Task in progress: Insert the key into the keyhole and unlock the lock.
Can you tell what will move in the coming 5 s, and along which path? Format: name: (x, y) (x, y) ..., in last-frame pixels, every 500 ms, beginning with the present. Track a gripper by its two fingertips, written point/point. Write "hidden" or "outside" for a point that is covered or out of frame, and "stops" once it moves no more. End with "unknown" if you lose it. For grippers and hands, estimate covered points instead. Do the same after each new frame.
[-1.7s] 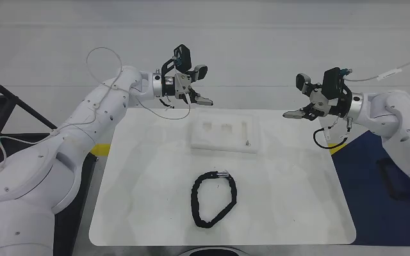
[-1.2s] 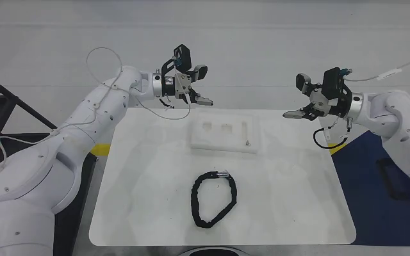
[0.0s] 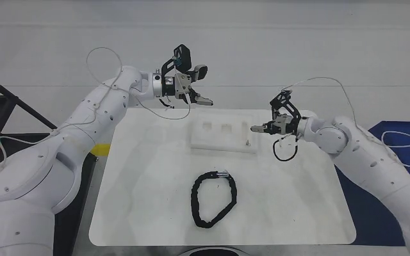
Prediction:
small silver key: (248, 143) hidden hidden hidden hidden hidden hidden hidden hidden hidden (257, 134)
right gripper: (250, 129)/(272, 106) (245, 133)/(267, 113) (239, 138)/(263, 121) (233, 143)/(258, 128) (230, 148)/(253, 134) (234, 145)/(250, 135) (241, 145)/(247, 140) (244, 145)/(247, 141) (246, 142)/(249, 138) (250, 137)/(253, 133) (258, 134)/(261, 129)

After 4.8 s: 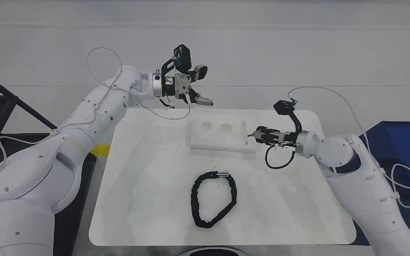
small silver key: (252, 135) (263, 133) (273, 131) (282, 129) (282, 129) (282, 129) (282, 129) (282, 129) (282, 129) (282, 129) (283, 132)
black chain lock: (214, 198) (214, 198) (214, 198) (214, 198) (214, 198) (214, 198) (214, 198) (214, 198) (214, 196) (214, 194) (224, 180)
left gripper: (213, 104)/(207, 68) (215, 114)/(209, 79) (217, 125)/(212, 91) (218, 139)/(215, 106) (218, 166)/(219, 133) (218, 182)/(221, 150) (218, 183)/(222, 150) (217, 193)/(221, 160) (221, 181)/(223, 161) (225, 170)/(226, 161) (239, 159)/(239, 152)
right gripper: (253, 135)/(257, 130) (264, 133)/(268, 129) (275, 132)/(278, 127) (284, 131)/(287, 126) (284, 131)/(287, 126) (284, 131)/(287, 126) (284, 131)/(287, 126) (284, 131)/(287, 126) (284, 131)/(287, 126) (284, 131)/(287, 126) (285, 133)/(288, 129)

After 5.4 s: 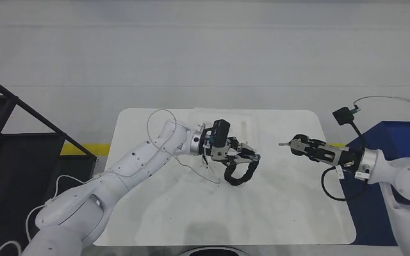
small silver key: (288, 145) (298, 151) (296, 150) (292, 154) (286, 157) (277, 157) (274, 157) (274, 156) (273, 156) stops
black chain lock: (242, 170) (253, 172) (253, 169) (252, 167) (252, 170) (251, 166) stops
left gripper: (254, 160)/(254, 153) (266, 159)/(268, 151) (266, 157)/(268, 150) (265, 160)/(266, 152) (262, 161)/(263, 154) (261, 159)/(263, 152) stops
right gripper: (290, 145)/(293, 141) (300, 152)/(304, 148) (298, 151)/(301, 148) (294, 155)/(297, 151) (286, 159)/(290, 155) (278, 159)/(280, 155) (275, 158)/(278, 154) (275, 158)/(278, 154) (273, 158)/(276, 155) (271, 157)/(274, 154) (265, 158)/(274, 150)

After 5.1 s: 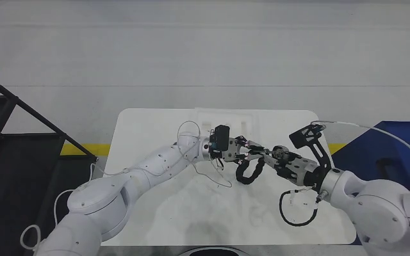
small silver key: (273, 153) (271, 134) (266, 145) (272, 149) (272, 147) (272, 153) (271, 153) (270, 156) (268, 159) stops
black chain lock: (250, 166) (248, 154) (240, 161) (245, 164) (249, 162) (247, 164) (246, 164) (245, 166) (243, 168) stops
left gripper: (263, 156)/(264, 148) (257, 143)/(258, 135) (251, 152)/(252, 143) (258, 155)/(259, 146) (260, 154)/(261, 145) (260, 159)/(261, 150) (260, 158)/(261, 149) (257, 160)/(260, 151) (255, 163)/(258, 155) stops
right gripper: (264, 159)/(274, 150) (258, 170)/(291, 132) (258, 178)/(287, 136) (251, 187)/(277, 140) (256, 189)/(277, 142) (261, 187)/(280, 142) (259, 194)/(275, 147) (262, 192)/(275, 144) (266, 188)/(276, 139) (265, 178)/(267, 147) (266, 162)/(267, 156)

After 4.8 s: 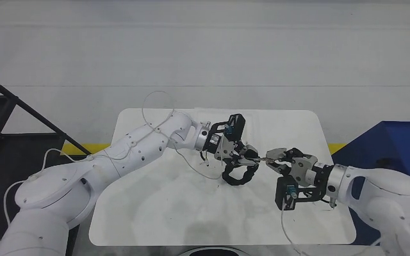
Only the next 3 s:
small silver key: (267, 159) (268, 161) (268, 163) (263, 164) (239, 167) stops
black chain lock: (241, 170) (242, 171) (244, 178) (243, 183) (234, 183) stops
left gripper: (255, 164)/(258, 156) (256, 164)/(259, 156) (257, 167)/(259, 158) (252, 169)/(254, 161) (227, 167)/(229, 158) (221, 150)/(222, 127) (215, 132)/(216, 96)
right gripper: (266, 162)/(266, 155) (266, 163)/(268, 159) (267, 164)/(268, 159) (269, 169)/(274, 156) (276, 183)/(297, 140) (273, 167)/(292, 126) (271, 151)/(287, 112)

